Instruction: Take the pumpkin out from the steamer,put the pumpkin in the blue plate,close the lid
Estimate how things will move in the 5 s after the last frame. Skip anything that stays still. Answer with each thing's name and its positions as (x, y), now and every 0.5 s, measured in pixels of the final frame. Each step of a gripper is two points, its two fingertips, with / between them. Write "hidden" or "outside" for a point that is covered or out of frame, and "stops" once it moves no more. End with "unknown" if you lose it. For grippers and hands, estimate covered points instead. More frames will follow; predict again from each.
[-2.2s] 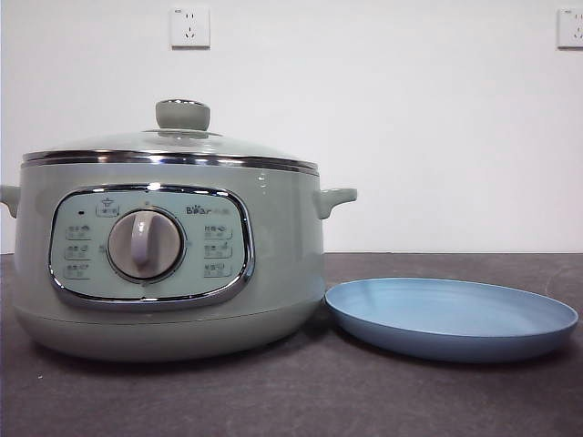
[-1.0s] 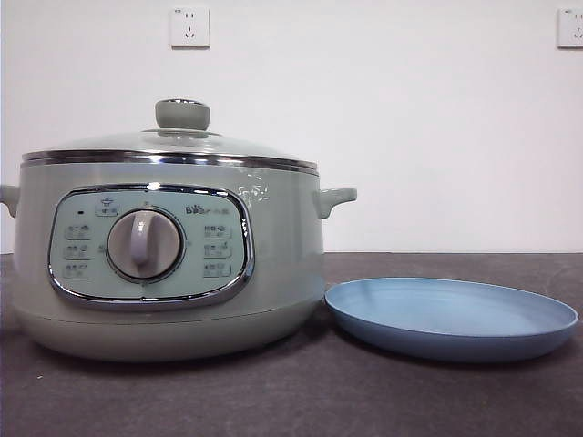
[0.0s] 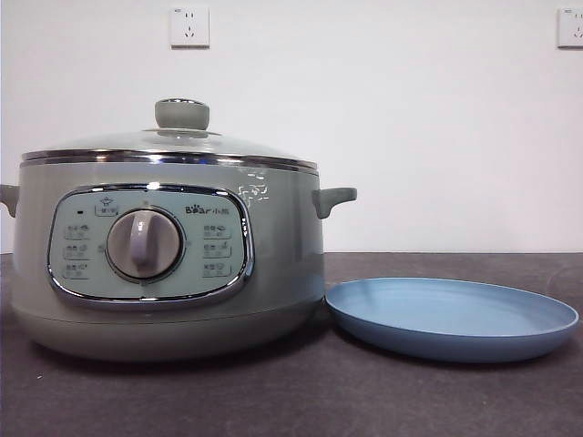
glass lid with knob: (170, 142) (170, 142) (170, 142) (170, 142) (170, 142) (170, 141) (150, 86) (68, 0) (0, 0) stops
left gripper: outside outside (151, 55)/(208, 12) (165, 124)/(227, 109) (166, 127)/(221, 120) (169, 124)/(212, 124) (148, 63)/(191, 58) outside outside outside outside
right gripper: outside outside outside outside outside outside outside (355, 0)/(418, 56) (176, 68)/(254, 108) (138, 137)/(216, 157) (139, 195)/(213, 196)

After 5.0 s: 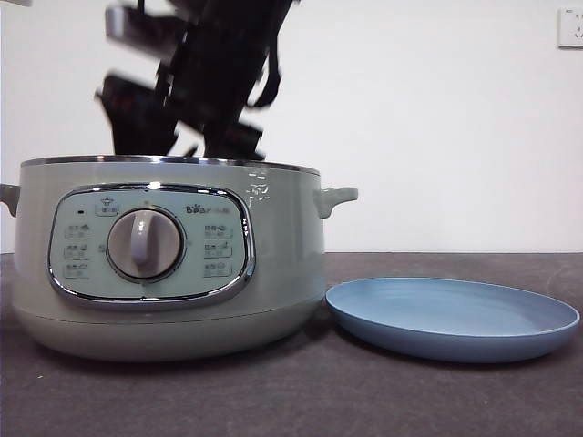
glass lid with knob: (0, 0) hidden hidden (27, 0) (32, 0) (80, 26) (148, 93) (177, 136) (172, 141) stops
orange pumpkin: (177, 194) (450, 51) (498, 169) (449, 255) (454, 293) stops
left gripper: outside outside outside outside outside outside (143, 68)/(191, 68) (175, 119)/(220, 118) (171, 124)/(215, 125) (168, 127)/(212, 128) outside
right gripper: (128, 200)/(202, 202) (400, 65)/(475, 55) (440, 187)/(525, 171) (395, 270)/(472, 255) (397, 285)/(476, 272) (418, 160)/(498, 163) (463, 38)/(546, 55) (481, 35)/(566, 52) (481, 36)/(567, 53) (481, 36)/(567, 53) outside

